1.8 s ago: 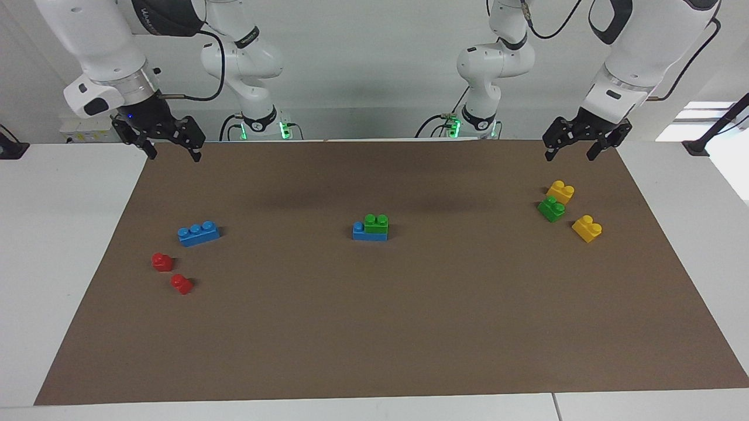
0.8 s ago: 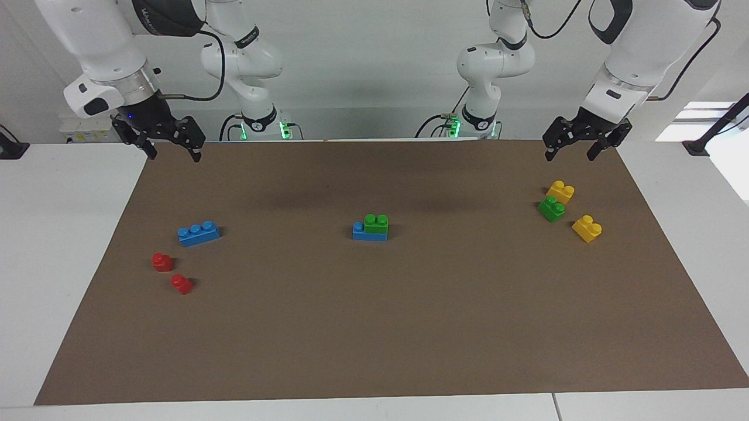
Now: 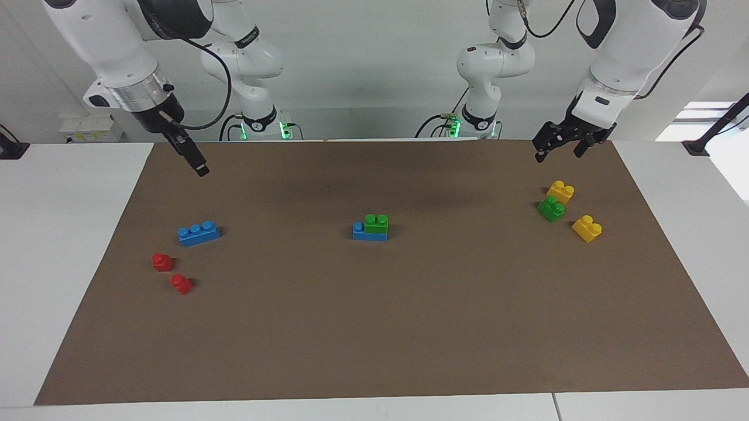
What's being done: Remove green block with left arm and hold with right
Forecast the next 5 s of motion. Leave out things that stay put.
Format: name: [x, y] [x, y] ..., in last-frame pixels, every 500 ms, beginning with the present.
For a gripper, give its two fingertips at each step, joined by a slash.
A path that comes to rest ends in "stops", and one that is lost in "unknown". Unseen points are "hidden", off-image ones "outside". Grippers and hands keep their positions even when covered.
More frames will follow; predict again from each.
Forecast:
robot's left gripper: [542, 159]/[578, 154] [507, 165]/[531, 147] [478, 171]/[490, 148] [450, 186]/[458, 161] [424, 211]/[428, 184] [410, 232]/[410, 204] [395, 237]/[391, 209] [391, 236]/[384, 208] stops
robot's right gripper: [186, 151]/[204, 173] [234, 155]/[241, 182] [283, 179]/[282, 210] [317, 196]/[316, 226] [340, 199]/[341, 228] [350, 202]/[350, 230] [357, 202]/[357, 229] [357, 209]/[356, 235] [360, 216]/[358, 242] stops

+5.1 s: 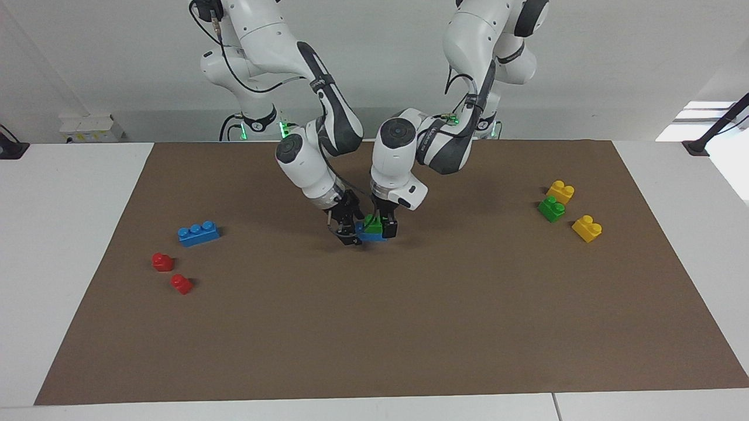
green block: [376, 223] [374, 226] [374, 229] [375, 229] [376, 229] [376, 228] [386, 215] [429, 223] [473, 230] [518, 233] [547, 238]
long blue block: [370, 233] [370, 235] [370, 237] [370, 237] [371, 237] [371, 236] [371, 236] [335, 242] [295, 246] [250, 243] [236, 247]
robot's left gripper: [386, 237]/[379, 211] [386, 238]/[378, 211] [385, 238]/[377, 212] [383, 239]/[375, 214] [382, 236]/[379, 226] [382, 236]/[380, 225] [393, 222]/[390, 212] [432, 229]/[429, 218] [484, 239]/[482, 228] [527, 242]/[529, 231] [560, 248]/[561, 238]
robot's right gripper: [362, 220]/[360, 244] [363, 229]/[361, 243] [363, 232]/[362, 241] [363, 232]/[362, 241] [364, 232]/[363, 241] [364, 231]/[363, 240] [365, 231]/[364, 241] [350, 243]/[349, 252] [281, 243]/[281, 253] [236, 239]/[235, 249] [229, 244]/[228, 254]

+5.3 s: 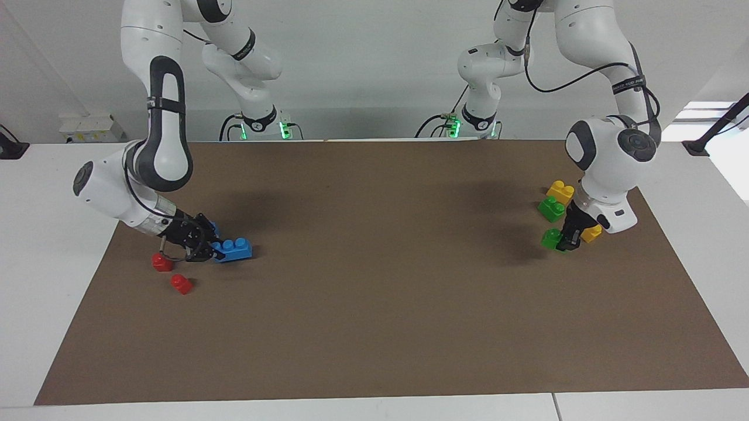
robot's left gripper: [563, 249]/[564, 239] [567, 249]/[568, 239] [565, 250]/[566, 241] [563, 251]/[564, 242] [562, 257]/[566, 235] [569, 262]/[576, 239] [576, 247]/[599, 227] [575, 218]/[609, 206] [564, 185]/[601, 178] [563, 170]/[599, 165] [564, 169]/[599, 164]
robot's right gripper: [224, 247]/[224, 257] [221, 252]/[220, 262] [221, 251]/[220, 263] [217, 245]/[214, 269] [202, 236]/[200, 263] [178, 212]/[183, 237] [169, 174]/[196, 186] [154, 167]/[193, 171] [151, 168]/[191, 173] stops

